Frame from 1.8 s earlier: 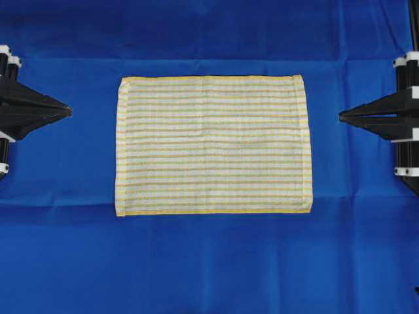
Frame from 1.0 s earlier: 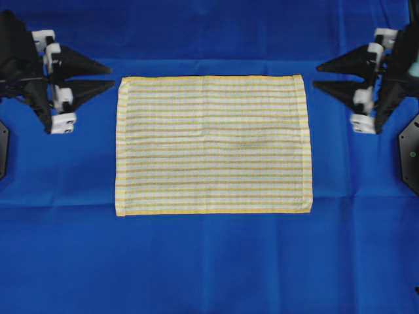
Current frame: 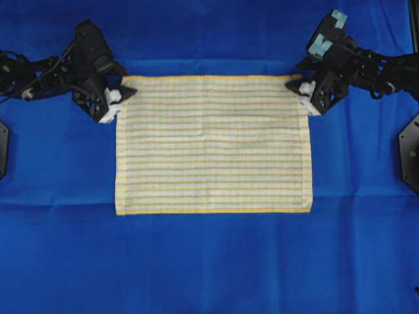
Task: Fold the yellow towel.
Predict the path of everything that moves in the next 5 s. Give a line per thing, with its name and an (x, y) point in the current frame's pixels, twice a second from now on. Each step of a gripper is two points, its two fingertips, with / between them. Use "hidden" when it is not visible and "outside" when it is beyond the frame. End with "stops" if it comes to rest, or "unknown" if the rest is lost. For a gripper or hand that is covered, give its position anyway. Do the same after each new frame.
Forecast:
yellow striped towel: (213, 145) (214, 142) (216, 137) (216, 141) (216, 164) (215, 171) stops
robot's left gripper: (128, 73)/(139, 93) (135, 83)/(137, 87) (133, 77)/(135, 81) (132, 86)/(134, 90) (130, 139)/(130, 144) (126, 174)/(126, 179) (129, 180)/(129, 185) (128, 165)/(127, 202) (133, 140)/(136, 174) (131, 126)/(136, 158) (127, 141)/(128, 145)
robot's right gripper: (289, 87)/(304, 69) (295, 80)/(299, 76) (302, 72)/(305, 68) (302, 86)/(305, 81) (307, 129)/(309, 124) (309, 161)/(310, 155) (307, 168)/(309, 162) (304, 191)/(310, 156) (301, 171)/(309, 138) (299, 147)/(313, 116) (300, 147)/(314, 116)

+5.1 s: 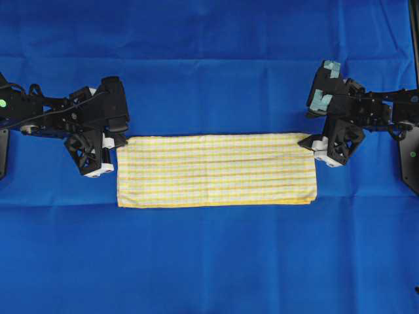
yellow striped towel: (217, 170) (217, 168) (219, 152) (223, 139) (225, 123) (234, 105) (236, 104) (237, 106) (238, 109) (230, 115) (221, 120)
robot's left gripper: (127, 141)/(128, 145) (129, 139)/(129, 143) (130, 129)/(131, 133) (133, 130)/(134, 134) (173, 166)/(173, 171) (211, 184)/(210, 189) (243, 197)/(243, 201) (269, 201)/(269, 206) (259, 203)/(259, 207) (229, 211)/(229, 216) (215, 207)/(215, 213)
robot's right gripper: (300, 147)/(314, 117) (307, 142)/(309, 137) (311, 129)/(313, 123) (308, 119)/(310, 113) (285, 61)/(288, 56) (264, 27)/(268, 22) (257, 10)/(260, 5) (254, 7)/(258, 2) (240, 11)/(244, 6) (209, 23)/(212, 18) (205, 25)/(209, 19)

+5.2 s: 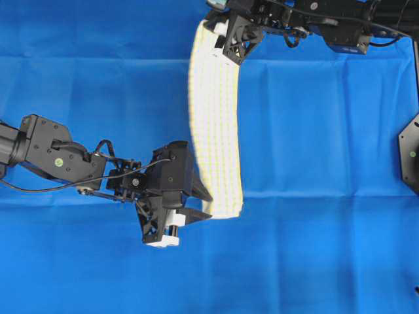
yellow striped towel: (215, 119) (204, 125) (204, 125) (204, 125) (204, 125) (204, 125) (204, 125) (203, 123) (202, 119) (202, 118) (202, 126)
robot's left gripper: (216, 201)/(214, 219) (188, 182)/(185, 222) (161, 115)/(166, 153) (154, 67)/(164, 104) (156, 44)/(170, 77) (165, 19)/(183, 48) (164, 19)/(183, 45) (178, 32)/(180, 35) (178, 31)/(180, 33) (180, 26)/(182, 29) (175, 45)/(177, 48)
robot's right gripper: (203, 30)/(211, 16) (207, 46)/(225, 17) (232, 51)/(250, 22) (253, 69)/(270, 42) (245, 49)/(266, 27) (225, 49)/(247, 31) (228, 52)/(250, 35) (233, 46)/(239, 42) (232, 46)/(237, 42) (232, 39)/(237, 35) (235, 49)/(240, 45)

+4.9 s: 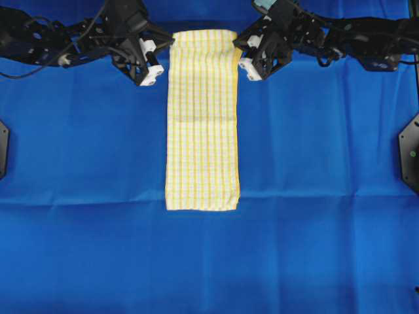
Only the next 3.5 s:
yellow striped towel: (202, 122) (202, 141) (202, 151) (202, 158) (202, 162) stops
robot's left gripper: (175, 39)/(177, 42) (178, 85)/(180, 89) (177, 138)/(178, 141) (173, 176)/(173, 180) (170, 181)/(170, 185) (169, 174)/(171, 195) (158, 160)/(157, 194) (103, 141)/(95, 179)
robot's right gripper: (235, 45)/(240, 41) (231, 84)/(234, 78) (231, 130)/(234, 123) (232, 165)/(234, 158) (234, 174)/(236, 167) (233, 187)/(240, 158) (241, 184)/(246, 146) (305, 163)/(305, 120)

